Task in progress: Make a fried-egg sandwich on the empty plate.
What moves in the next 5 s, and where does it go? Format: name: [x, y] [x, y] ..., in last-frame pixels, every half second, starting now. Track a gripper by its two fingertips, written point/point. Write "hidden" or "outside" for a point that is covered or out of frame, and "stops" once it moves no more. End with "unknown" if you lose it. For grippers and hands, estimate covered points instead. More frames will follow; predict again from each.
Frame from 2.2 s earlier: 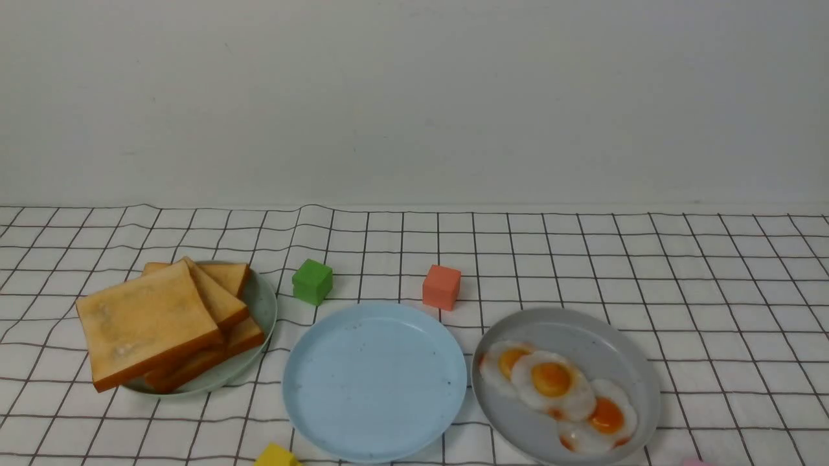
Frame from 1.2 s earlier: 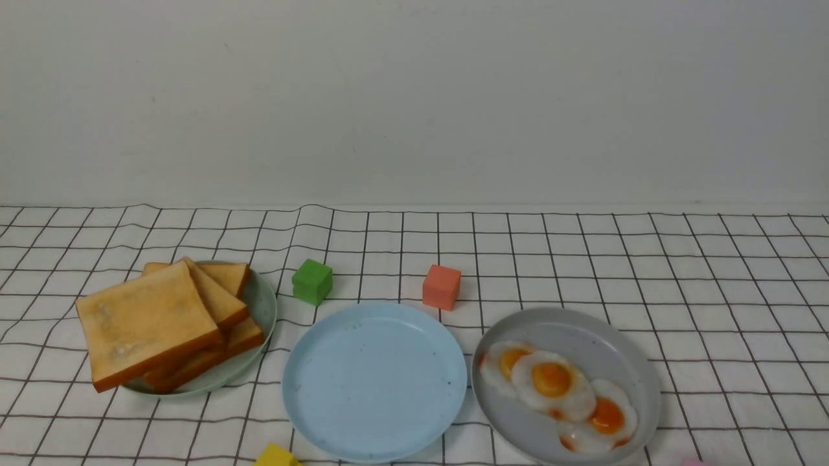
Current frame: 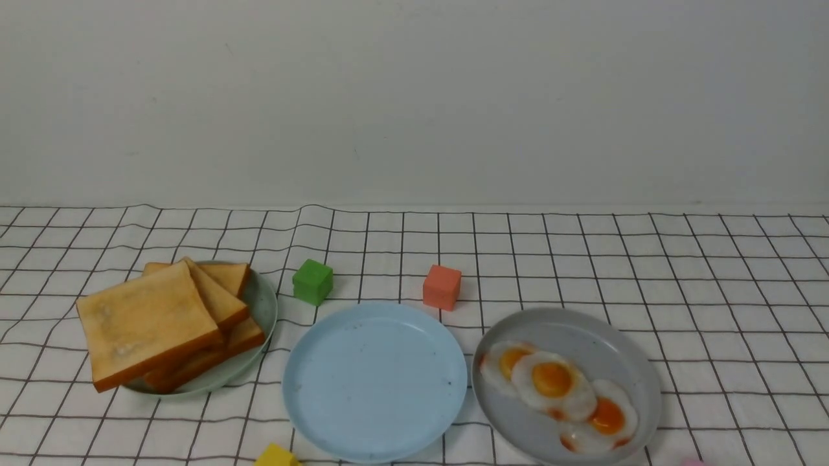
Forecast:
toast slice: [146, 324] [146, 324] [146, 324] [150, 321] [155, 316] [158, 315] [160, 315] [154, 316] [154, 263] [359, 326] [373, 364]
robot's left gripper: outside [72, 344]/[105, 328] [21, 341]/[50, 320] [63, 364]/[96, 336] [99, 356]/[123, 333] [84, 334]/[116, 305] [98, 350]/[137, 316] [111, 334]/[121, 326] [113, 273]/[123, 265] [319, 327]/[329, 325] [335, 365]/[347, 361]
robot's right gripper: outside outside [654, 348]/[682, 341] [654, 348]/[682, 341] [657, 356]/[685, 349] [661, 366]/[689, 359] [660, 366]/[688, 359] [663, 374]/[691, 367] [663, 373]/[691, 366] [657, 367]/[685, 361] [657, 367]/[685, 360]

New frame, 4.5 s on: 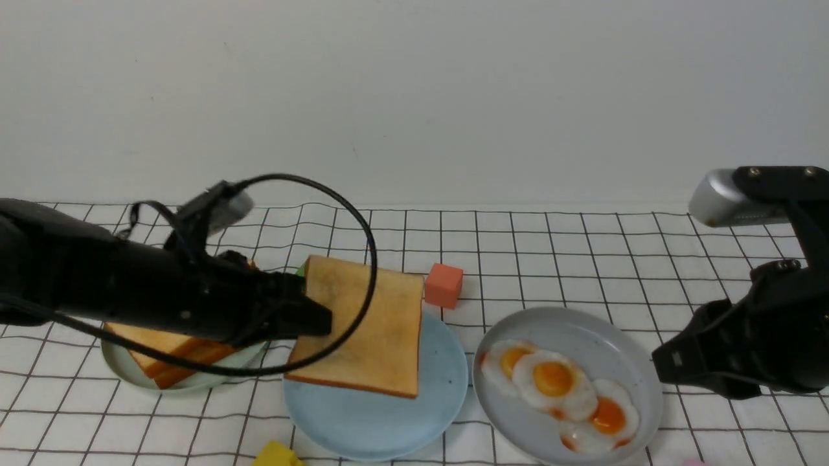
toast slice: [359, 326] [373, 364] [372, 375] stops
robot's left gripper: [319, 327]/[329, 325] [335, 365]/[347, 361] [316, 351]/[353, 345] [274, 319]/[282, 322] [209, 413]/[209, 413] [263, 428]/[263, 428] [256, 409]/[256, 409] [259, 409]/[259, 409] [259, 413]/[260, 413] [258, 421]/[259, 421] [258, 420]/[260, 422]
robot's right gripper: [657, 367]/[685, 361] [657, 367]/[685, 360] [653, 371]/[689, 361] [604, 354]/[639, 342] [589, 347]/[621, 338] [570, 349]/[598, 340] [561, 370]/[583, 362] [570, 370]/[572, 370] [565, 366]/[579, 360] [563, 364]/[579, 355] [553, 369]/[569, 360]

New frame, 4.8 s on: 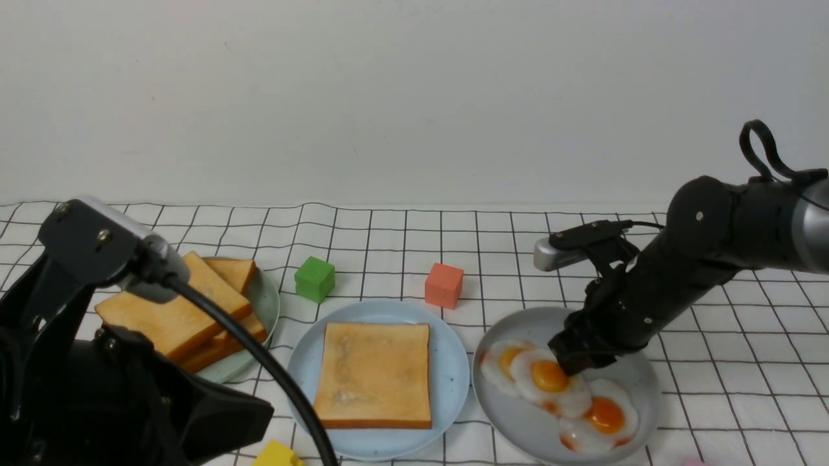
fried egg: [551, 382] [544, 384] [538, 387] [506, 359] [427, 331] [372, 361] stops
robot's left gripper: [259, 421]/[260, 421] [258, 420]/[260, 422] [258, 420]/[261, 423] [257, 425]/[261, 428] [196, 450]/[202, 453] [188, 443]/[196, 447] [270, 370]/[278, 371] [143, 240]/[152, 233] [65, 324]/[97, 294] [100, 344]/[135, 309] [117, 334]/[138, 315]
robot's right gripper: [560, 369]/[577, 361] [544, 375]/[559, 367] [548, 378]/[550, 377] [552, 343]/[554, 341] [409, 296]/[411, 295] [379, 333]/[394, 326] [447, 227]/[481, 203] [609, 240]/[609, 240] [600, 274]/[602, 273] stops

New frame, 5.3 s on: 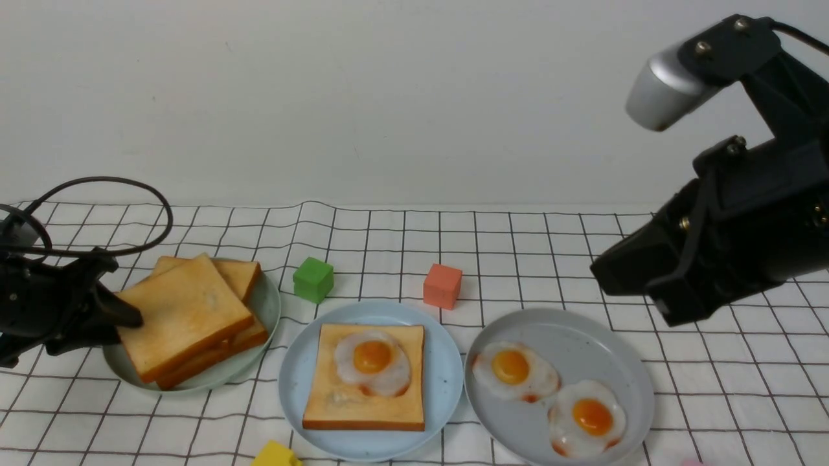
toast slice: [179, 316] [265, 323] [342, 332] [355, 358] [358, 360] stops
robot's left gripper: [124, 332]/[139, 319] [113, 274]/[129, 263] [296, 318]/[311, 313] [311, 343]/[325, 339] [314, 341]/[328, 337] [307, 347]/[332, 338] [236, 271]/[279, 259] [268, 239]/[268, 239] outside outside outside
robot's right gripper: [600, 276]/[605, 271] [600, 278]/[605, 272] [600, 288]/[607, 280] [606, 311]/[614, 301] [605, 312]/[615, 300] [605, 313]/[616, 299] [629, 310]/[644, 296] [760, 246]/[760, 246] outside outside outside

